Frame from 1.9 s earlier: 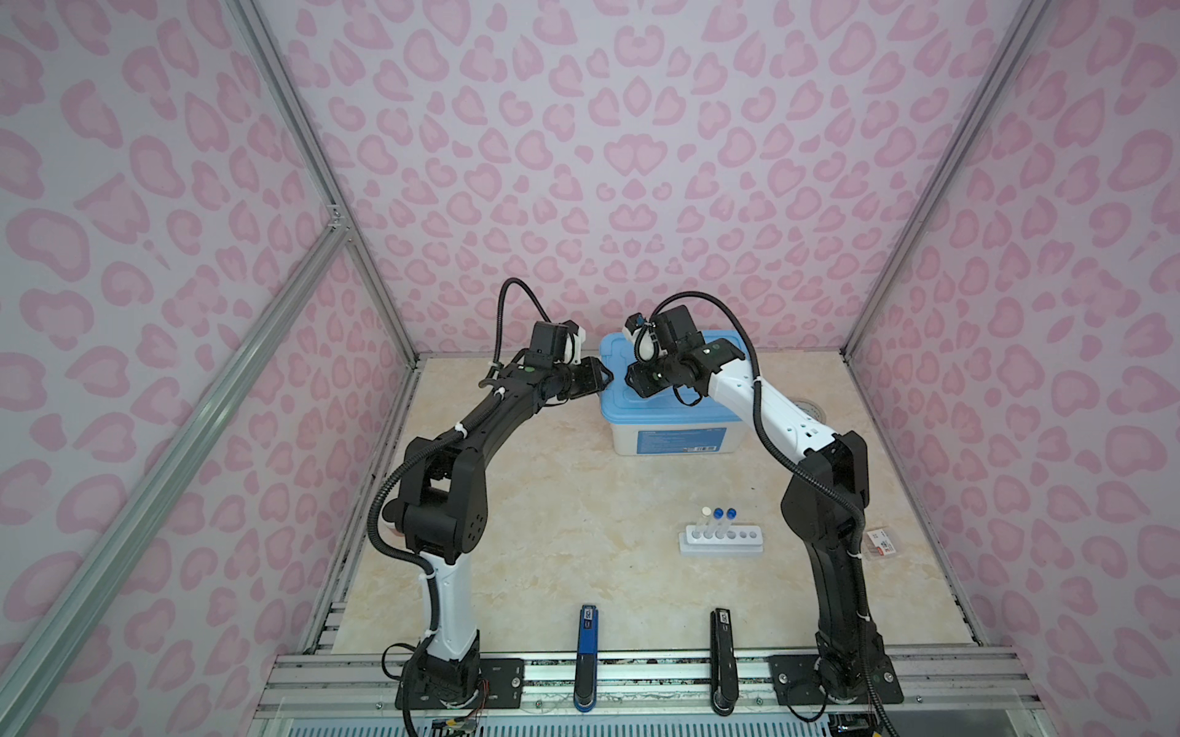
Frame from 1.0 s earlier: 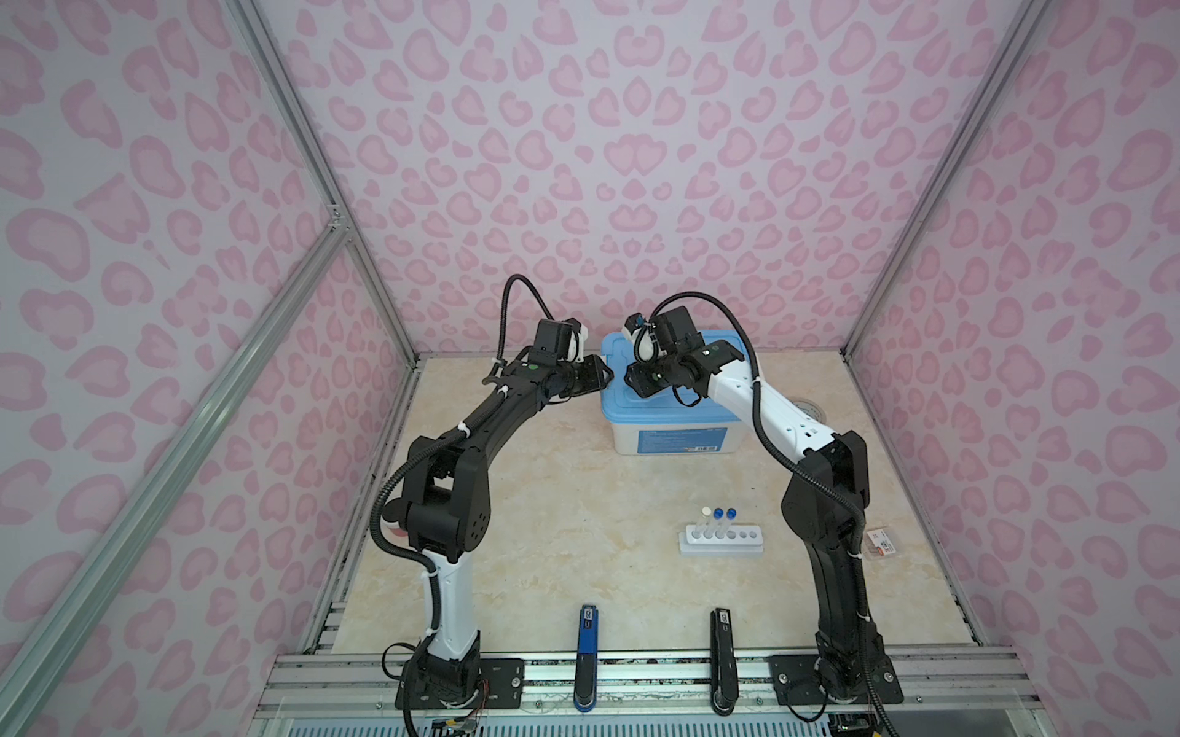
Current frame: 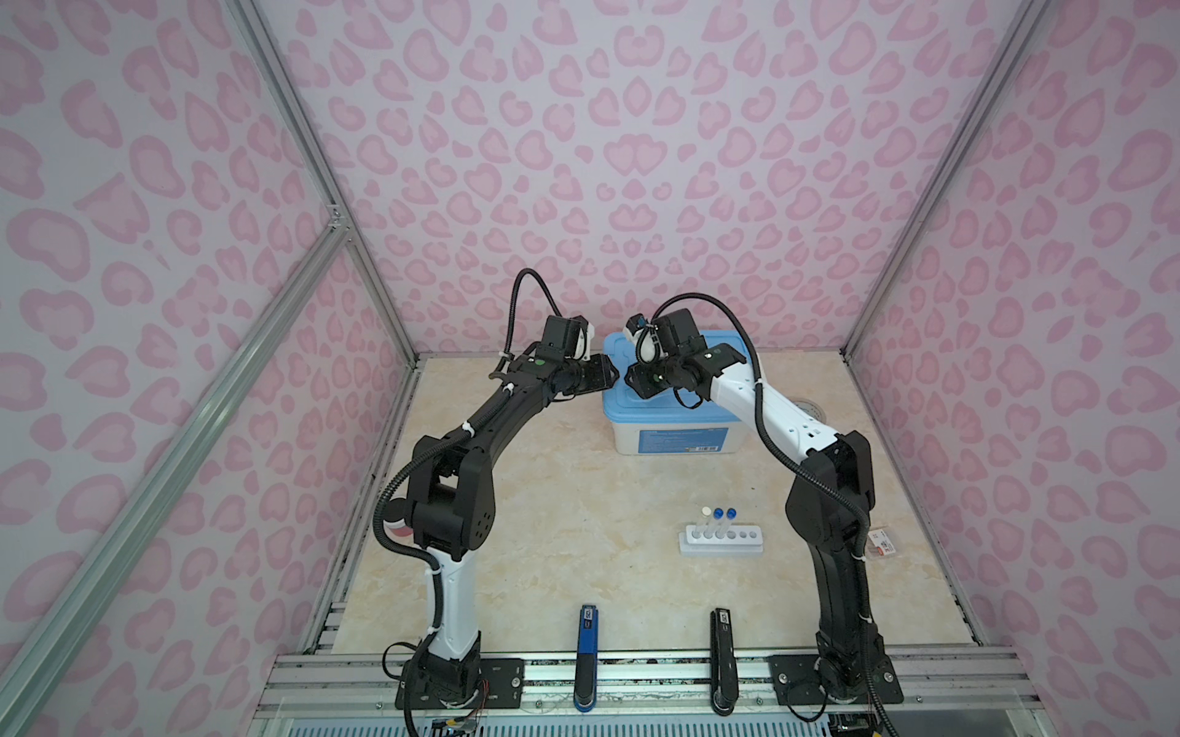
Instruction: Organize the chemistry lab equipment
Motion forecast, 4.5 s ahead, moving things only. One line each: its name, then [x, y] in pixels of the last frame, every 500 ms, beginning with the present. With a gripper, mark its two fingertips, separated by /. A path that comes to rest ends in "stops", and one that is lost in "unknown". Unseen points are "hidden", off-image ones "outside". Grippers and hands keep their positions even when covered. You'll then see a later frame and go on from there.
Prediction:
robot's left gripper: [602, 378]/[619, 374] [598, 351]/[619, 348] [552, 336]/[586, 337] [477, 373]/[529, 372] [444, 433]/[496, 423] [438, 458]/[487, 448] [450, 455]/[496, 449] stops
robot's right gripper: [625, 382]/[640, 375] [630, 381]/[645, 374] [653, 364]/[673, 354] [714, 396]/[755, 381] [789, 444]/[844, 447] [807, 452]/[860, 466] [799, 452]/[848, 466] [788, 450]/[836, 459] stops

